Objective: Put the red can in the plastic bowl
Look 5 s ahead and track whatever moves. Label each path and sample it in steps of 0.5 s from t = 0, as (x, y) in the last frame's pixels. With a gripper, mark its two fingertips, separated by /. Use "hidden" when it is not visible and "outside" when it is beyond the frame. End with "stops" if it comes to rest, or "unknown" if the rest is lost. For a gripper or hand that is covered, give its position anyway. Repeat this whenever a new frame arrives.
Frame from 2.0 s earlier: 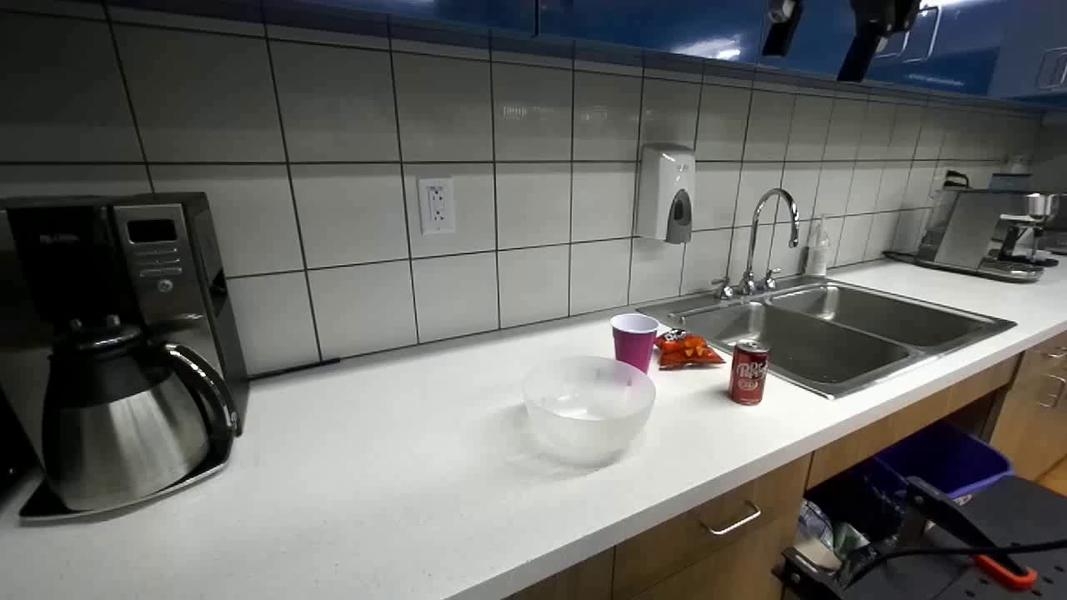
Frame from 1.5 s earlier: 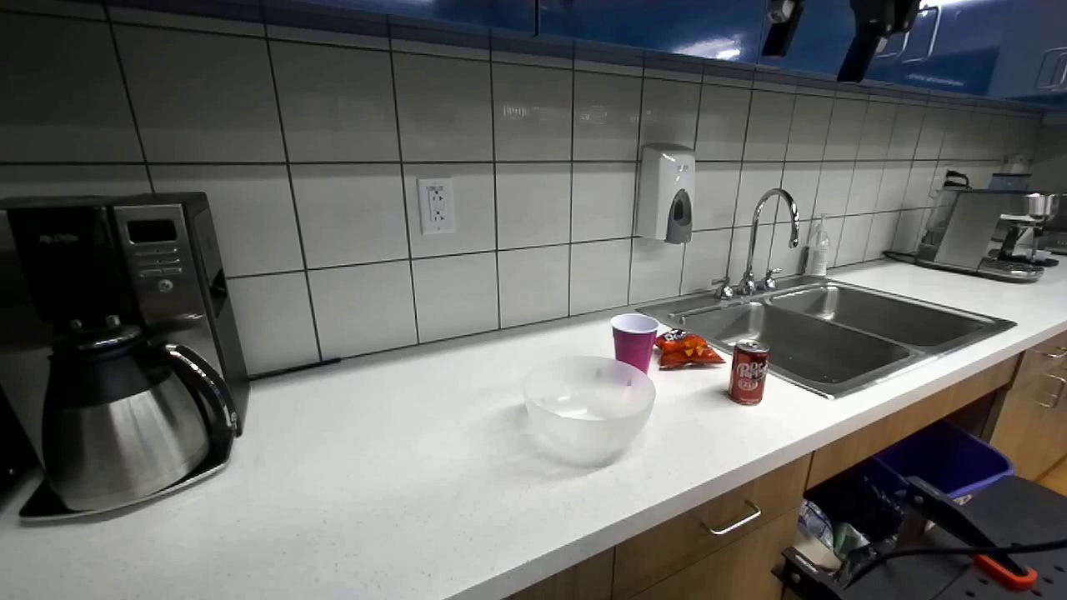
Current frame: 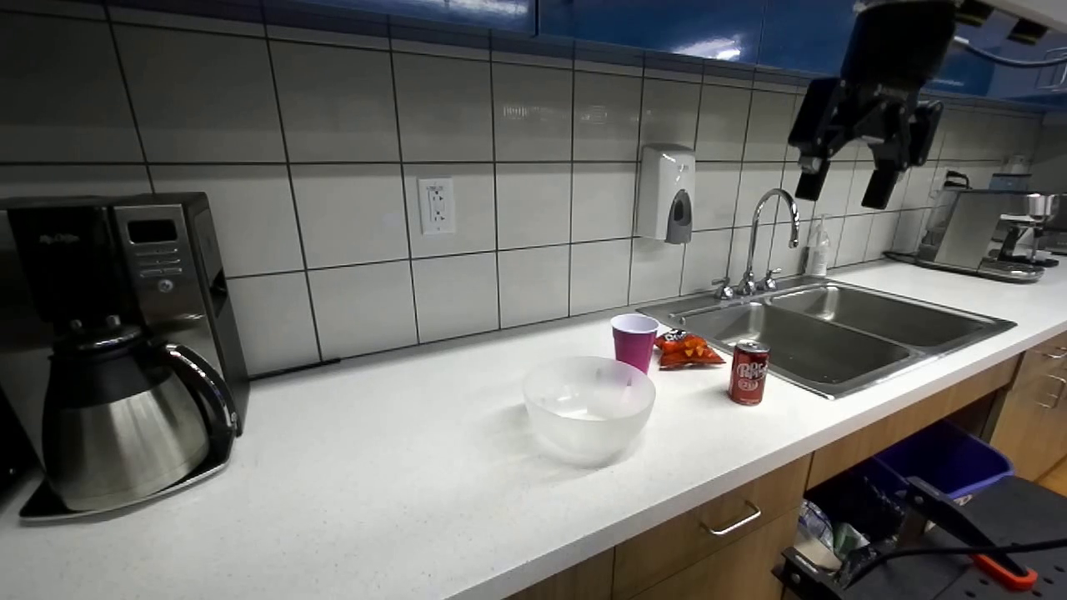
gripper: (867, 206)/(809, 200) (854, 240)/(802, 239) (842, 278)/(793, 280) (827, 309)/(777, 311) (801, 316)/(753, 319) (775, 326)/(730, 329) (770, 341)/(726, 345) (770, 353)/(726, 357) (771, 363)/(728, 367) (768, 372)/(738, 375) (769, 372)/(740, 374)

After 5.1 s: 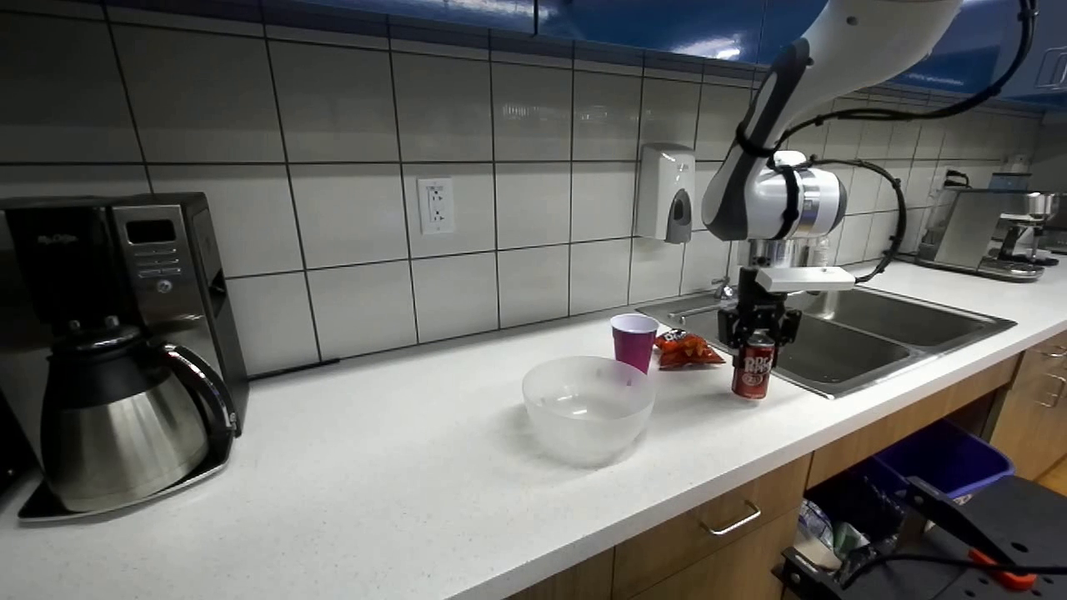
red soda can: (754, 367) (765, 328) (740, 321) (713, 317) (680, 316) (617, 338) (592, 360) (583, 382) (579, 394) stops
gripper: (770, 367)/(741, 370) (780, 326)/(752, 329) (774, 302)/(746, 306) (742, 303)/(718, 310) (691, 308)/(669, 318) (624, 328)/(600, 340) (606, 351)/(582, 366) (595, 373)/(573, 388) (590, 387)/(568, 402) (598, 389)/(566, 410) (593, 360)/(557, 379)

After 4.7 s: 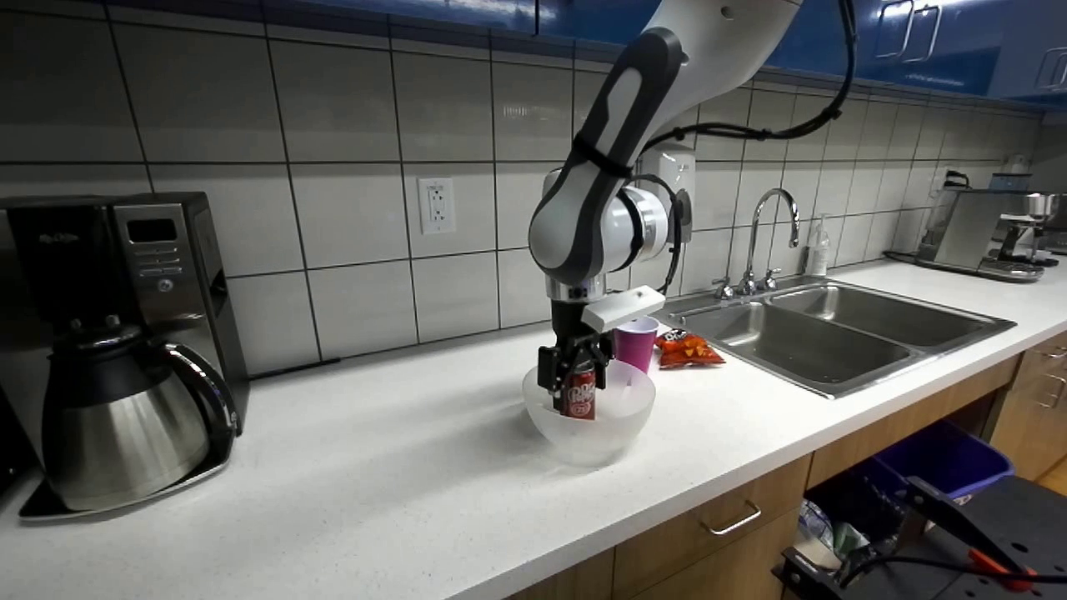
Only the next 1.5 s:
gripper: (596, 387)/(563, 409) (597, 347)/(560, 365) (623, 321)/(583, 336) (675, 316)/(631, 327)

